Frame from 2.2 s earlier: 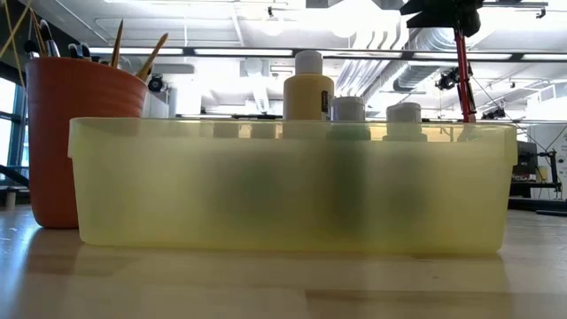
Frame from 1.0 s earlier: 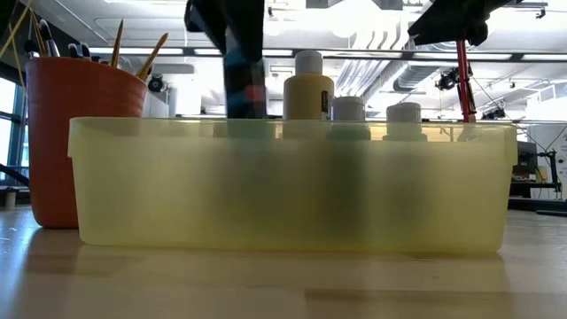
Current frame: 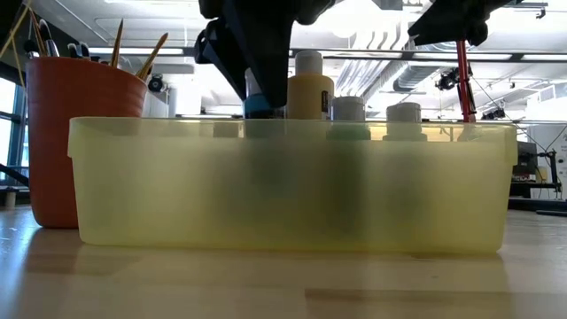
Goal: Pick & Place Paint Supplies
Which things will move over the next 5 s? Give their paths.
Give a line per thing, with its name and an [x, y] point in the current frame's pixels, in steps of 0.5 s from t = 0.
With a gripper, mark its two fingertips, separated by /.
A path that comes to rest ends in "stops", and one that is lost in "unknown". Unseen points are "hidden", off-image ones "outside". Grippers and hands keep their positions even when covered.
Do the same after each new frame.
blue paint bottle: [266, 140] [252, 155] [278, 164] [279, 165] [280, 166] [282, 167] [288, 167] [288, 167] [284, 166] [281, 166] [280, 165]
yellow paint bottle: [308, 144] [308, 144] [308, 144] [308, 144] [308, 144] [308, 144] [308, 144] [323, 144] stops
robot's left gripper: [263, 115]/[278, 106] [249, 132]/[263, 125] [263, 131]/[284, 117] [266, 132]/[290, 113] [268, 132]/[289, 112] [271, 134]/[293, 116] [282, 132]/[305, 110] [312, 124]/[340, 97] [281, 134]/[302, 113] [299, 128]/[324, 102] [307, 124]/[333, 96]

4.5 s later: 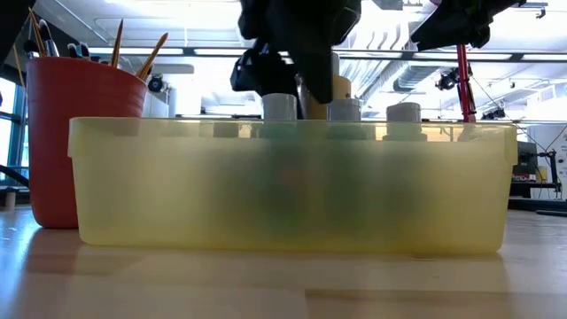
robot's left gripper: [299, 128]/[324, 102] [307, 124]/[333, 96] [304, 120]/[329, 84] [308, 125]/[334, 94] [303, 115]/[335, 74] [310, 78]/[339, 34] [260, 16]/outside [248, 38]/[258, 32] [215, 104]/[220, 105] [189, 129]/[193, 130] [181, 134]/[186, 134]

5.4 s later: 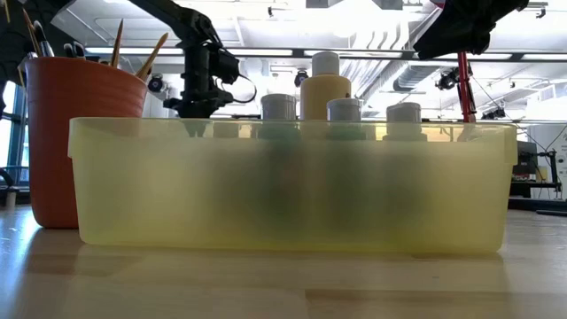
robot's left gripper: [192, 135]/[199, 135] [193, 135]/[208, 134] [190, 149]/[204, 149] [189, 152]/[203, 153] [189, 158]/[202, 159] [190, 158]/[203, 159] [191, 159]/[204, 159] [192, 159]/[206, 159] [176, 172]/[190, 174] [174, 177]/[188, 179] [179, 179]/[193, 180]

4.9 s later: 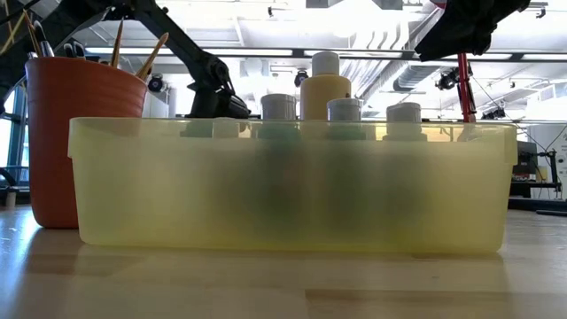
robot's left gripper: [179, 179]/[194, 180] [180, 179]/[194, 180] [185, 180]/[198, 181] [191, 168]/[203, 168] [187, 165]/[200, 166] [186, 165]/[198, 166] [193, 154]/[205, 154] [191, 162]/[203, 162] [193, 162]/[200, 162] [192, 162]/[199, 162] [203, 134]/[209, 134]

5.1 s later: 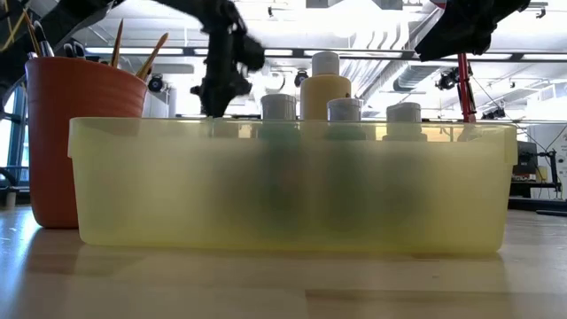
white paint bottle with black label: hidden hidden hidden hidden [246, 2] [228, 53] [222, 116] [236, 147] [251, 154] [260, 156] [269, 159]
robot's left gripper: [211, 123]/[216, 123] [242, 50]/[247, 45] outside outside outside [210, 17]/outside [207, 83]/[209, 73] [229, 100]/[233, 90] [232, 112]/[236, 100] [263, 112]/[272, 95] [267, 114]/[275, 99]

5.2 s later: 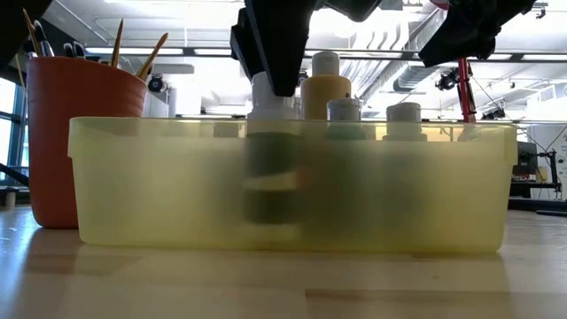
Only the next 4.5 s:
robot's left gripper: [269, 116]/[280, 96] [263, 113]/[275, 83] [282, 106]/[310, 70] [274, 92]/[301, 53] [276, 33]/outside outside outside outside outside outside

